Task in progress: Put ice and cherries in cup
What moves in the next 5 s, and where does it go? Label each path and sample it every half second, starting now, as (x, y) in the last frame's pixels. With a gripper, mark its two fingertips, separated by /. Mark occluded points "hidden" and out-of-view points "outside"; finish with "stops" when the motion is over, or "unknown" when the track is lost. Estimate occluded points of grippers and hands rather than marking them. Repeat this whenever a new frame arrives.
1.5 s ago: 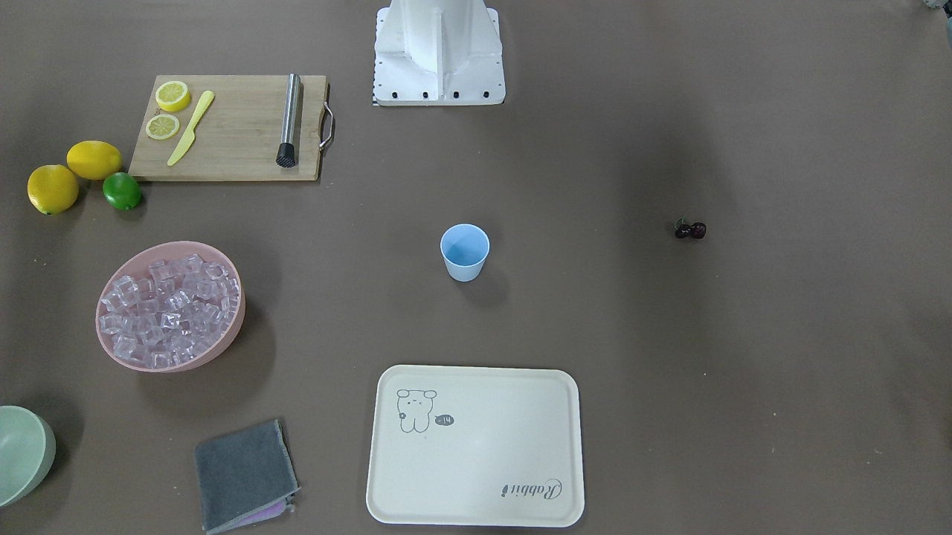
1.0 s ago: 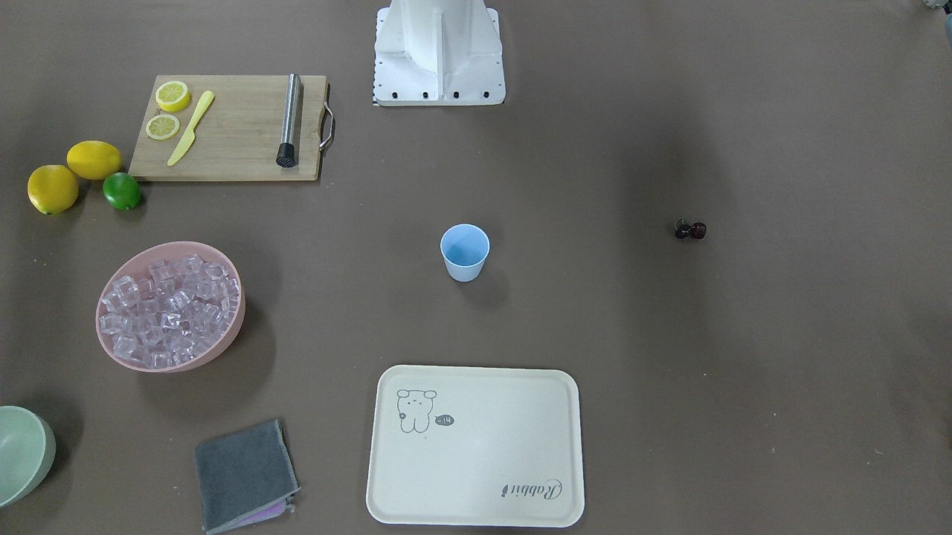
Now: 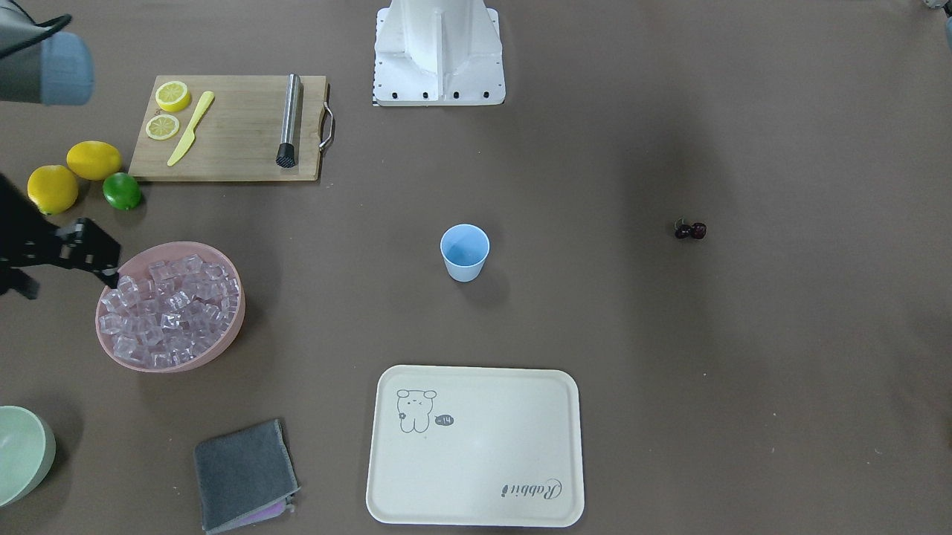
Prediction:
black robot gripper: (33, 297)/(115, 287) (81, 308)/(153, 300) (129, 319)/(192, 313) (151, 323)/(208, 318) (151, 320)/(204, 316) (154, 320)/(201, 316) (156, 321)/(198, 317) (159, 322)/(193, 318) (161, 322)/(189, 319) (164, 322)/(184, 319) (161, 310)/(184, 307)

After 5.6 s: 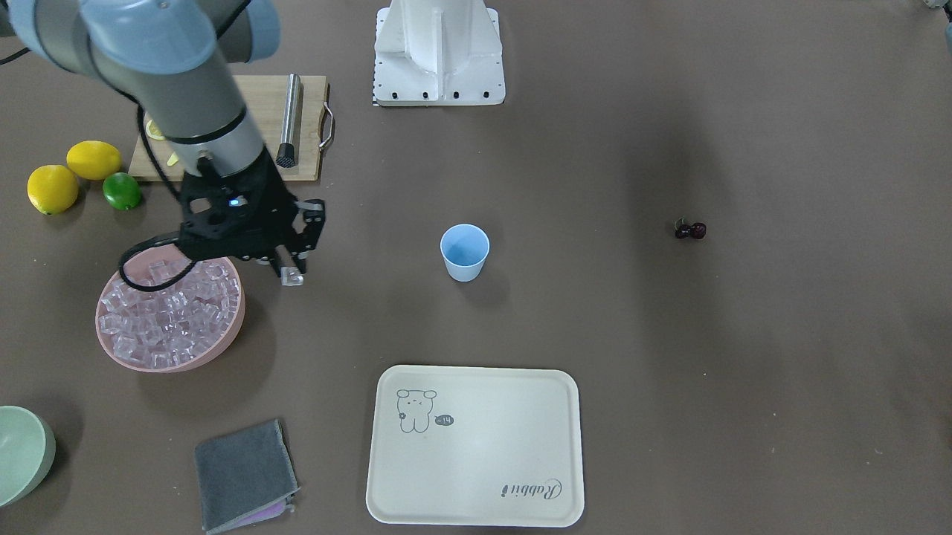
clear ice cube: (292, 276) (378, 270) (464, 263) (477, 238) (471, 247) (464, 257) stops
black robot gripper: (280, 275)/(303, 272) (367, 269)/(388, 266) (455, 264)/(473, 260) (468, 244)/(488, 238) (455, 245)/(487, 238) (441, 246)/(487, 238) (362, 274)/(424, 259) (283, 296)/(352, 278) (222, 305)/(283, 288) (160, 314)/(215, 298) (152, 313)/(202, 297)

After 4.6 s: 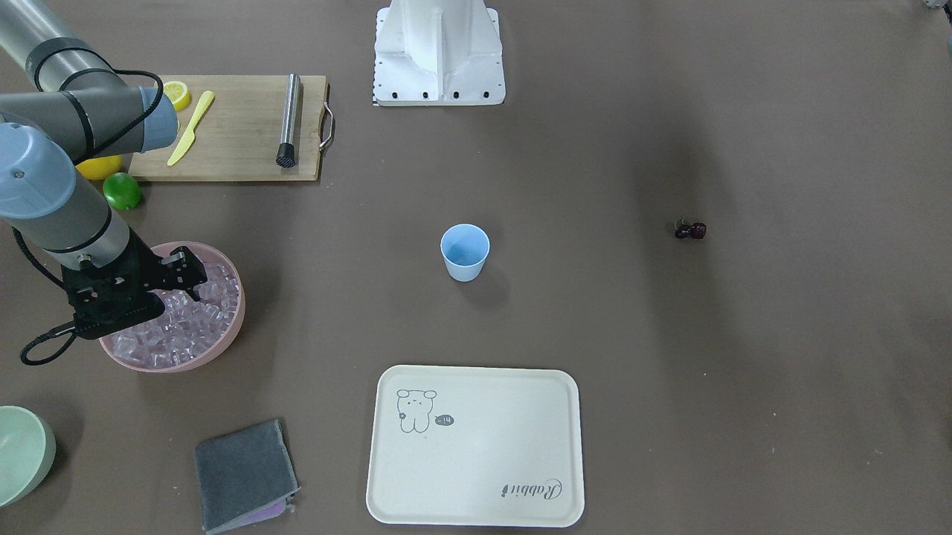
clear ice cube: (178, 300) hidden hidden hidden hidden hidden (180, 297) (238, 284) (308, 271) (375, 260) (443, 249)
black robot gripper: (144, 317)/(198, 300) (154, 312)/(203, 297) (162, 308)/(206, 294) (165, 306)/(205, 292) (167, 304)/(202, 291) (168, 302)/(197, 291) (169, 301)/(193, 291) (226, 286)/(249, 277) (297, 272)/(320, 264) (365, 261)/(386, 255) (433, 249)/(452, 245)

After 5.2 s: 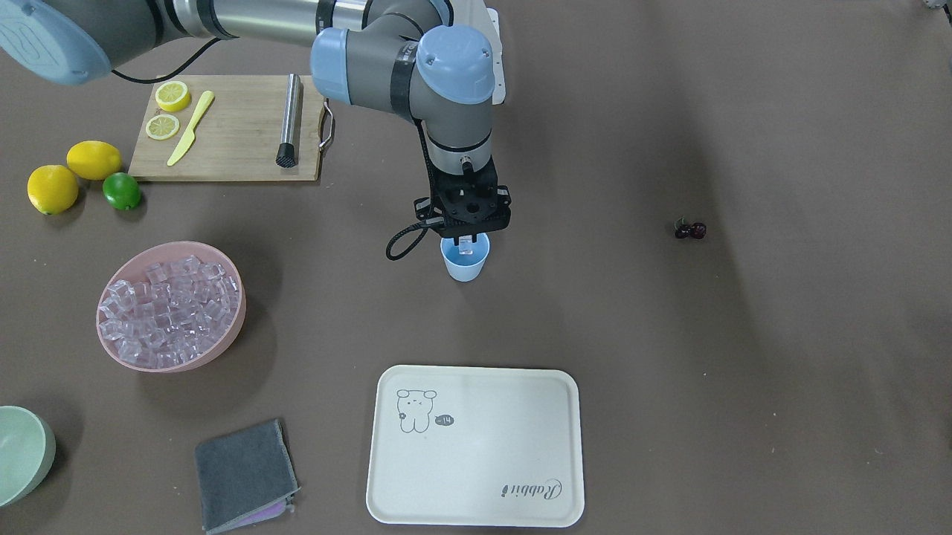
black robot gripper: (457, 245)/(474, 242) (412, 251)/(468, 242) (241, 290)/(314, 273) (156, 319)/(227, 299) (132, 336)/(195, 316) (112, 351)/(166, 331) (130, 341)/(180, 322) (141, 335)/(186, 318) (144, 334)/(183, 319) (147, 333)/(180, 320) (153, 330)/(174, 321)

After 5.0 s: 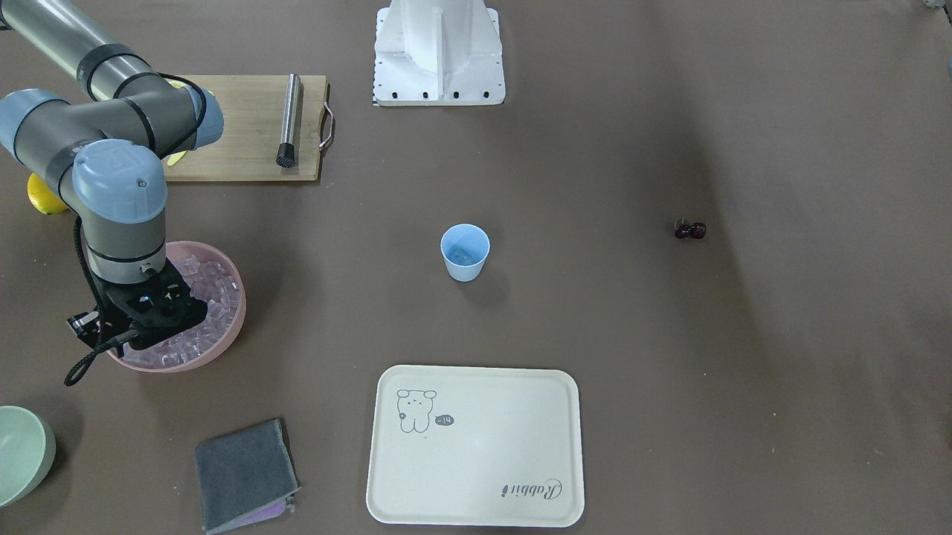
black robot gripper: (153, 330)/(174, 321) (153, 329)/(172, 320) (153, 328)/(171, 319) (151, 326)/(171, 316) (145, 323)/(177, 308) (140, 320)/(182, 302) (147, 320)/(187, 300) (153, 320)/(193, 299) stops

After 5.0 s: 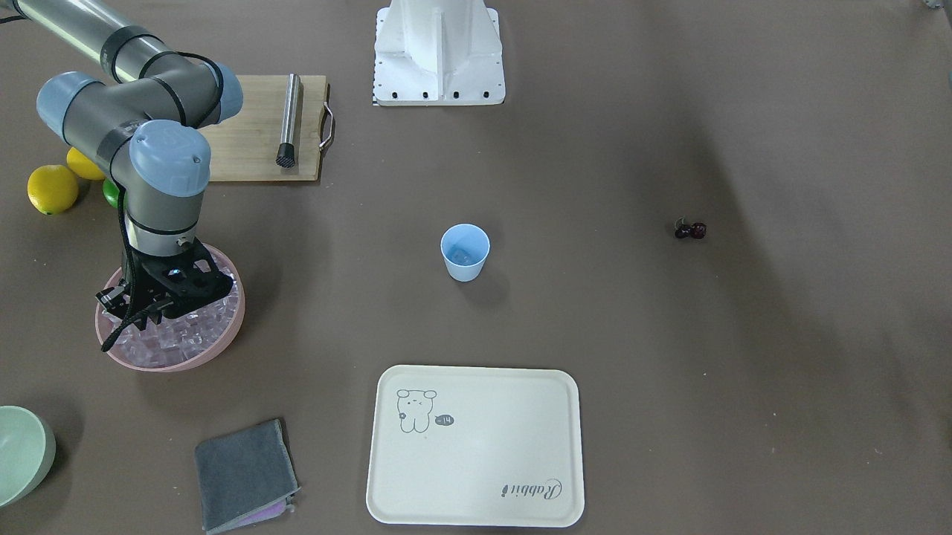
black robot gripper: (165, 317)/(196, 297) (171, 312)/(191, 300) (166, 314)/(195, 298) (161, 317)/(199, 296) (160, 319)/(198, 298) (159, 321)/(197, 299) (156, 320)/(191, 299) (149, 315)/(182, 298) (142, 314)/(178, 295) (139, 314)/(180, 293) (148, 315)/(187, 295)

